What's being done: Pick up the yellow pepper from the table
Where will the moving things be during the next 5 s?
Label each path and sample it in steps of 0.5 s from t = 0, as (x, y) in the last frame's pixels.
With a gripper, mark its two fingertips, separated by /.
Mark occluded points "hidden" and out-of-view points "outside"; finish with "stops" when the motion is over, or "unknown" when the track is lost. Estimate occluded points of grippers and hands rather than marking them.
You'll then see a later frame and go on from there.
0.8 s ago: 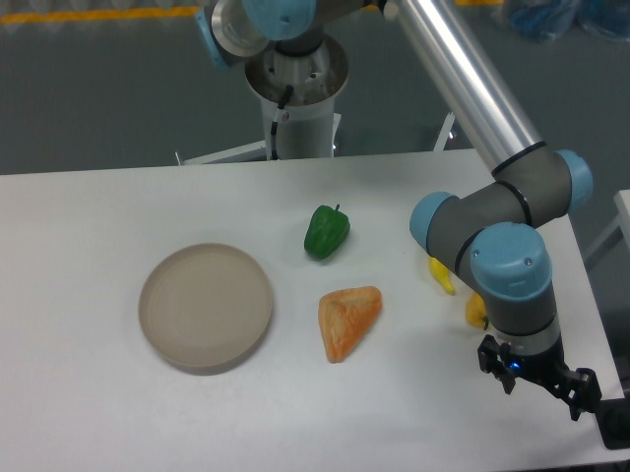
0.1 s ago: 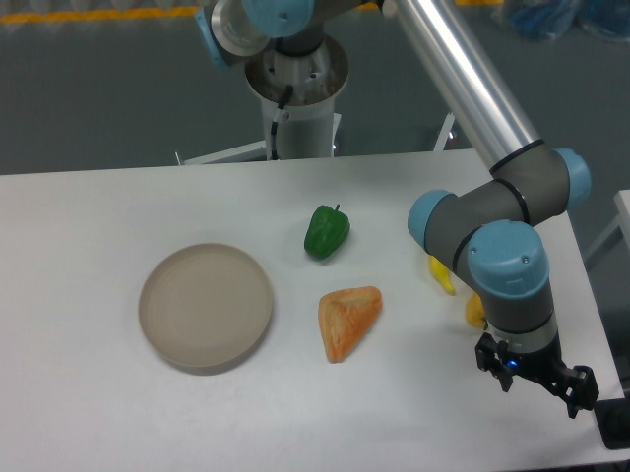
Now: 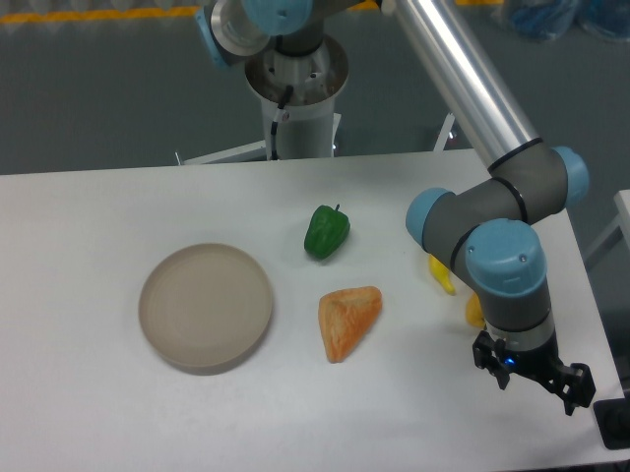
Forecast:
yellow bell pepper: (489, 300) (489, 300) (489, 300) (489, 300) (489, 300) (489, 300) (489, 300) (490, 301) (499, 301) (513, 300) (513, 305)
gripper: (576, 411)/(512, 386) (544, 345)/(483, 328) (550, 271)/(492, 258) (547, 265)/(492, 248) (541, 279)/(487, 264) (527, 295)/(473, 281) (521, 297)/(468, 282) (521, 301)/(471, 286) (507, 301)/(484, 294) (533, 299)/(508, 292) (531, 301)/(505, 294)

